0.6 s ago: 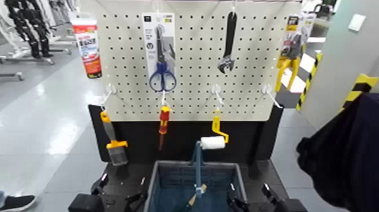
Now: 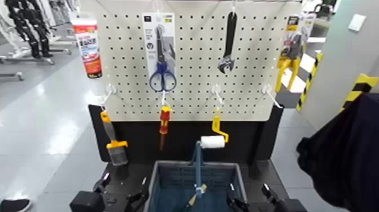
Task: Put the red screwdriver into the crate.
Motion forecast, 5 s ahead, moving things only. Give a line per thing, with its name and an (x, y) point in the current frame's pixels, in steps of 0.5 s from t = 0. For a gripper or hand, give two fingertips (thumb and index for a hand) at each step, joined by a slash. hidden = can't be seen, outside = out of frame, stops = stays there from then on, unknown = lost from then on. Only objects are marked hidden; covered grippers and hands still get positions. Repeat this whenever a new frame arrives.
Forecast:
robot's left gripper: (110, 178)/(146, 182) (119, 162)/(151, 169) (125, 144)/(155, 154) (133, 132)/(160, 143) (145, 125)/(170, 138) (151, 122)/(173, 135) (155, 119)/(176, 132) (166, 120)/(176, 126) (171, 121)/(173, 122) (171, 122)/(173, 123) (174, 120)/(176, 122)

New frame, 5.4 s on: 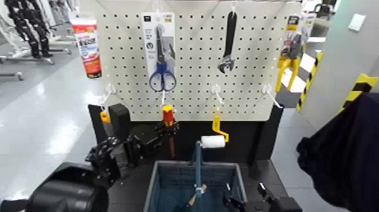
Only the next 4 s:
red and yellow screwdriver: (170, 128) (170, 143) (170, 158) (176, 171) (183, 184) (192, 207) (207, 208) (213, 208) (213, 208)
human hand on the right: outside outside outside outside outside outside (9, 143)/(14, 146) (30, 142)/(36, 143) (59, 139)/(65, 140)
robot's left gripper: (174, 123)/(177, 124) (173, 136)/(175, 138) (173, 151)/(176, 152) (177, 165)/(179, 166) (180, 168)/(184, 168) (172, 163)/(188, 166) (160, 153)/(182, 159) (135, 156)/(163, 164) (116, 170)/(149, 177)

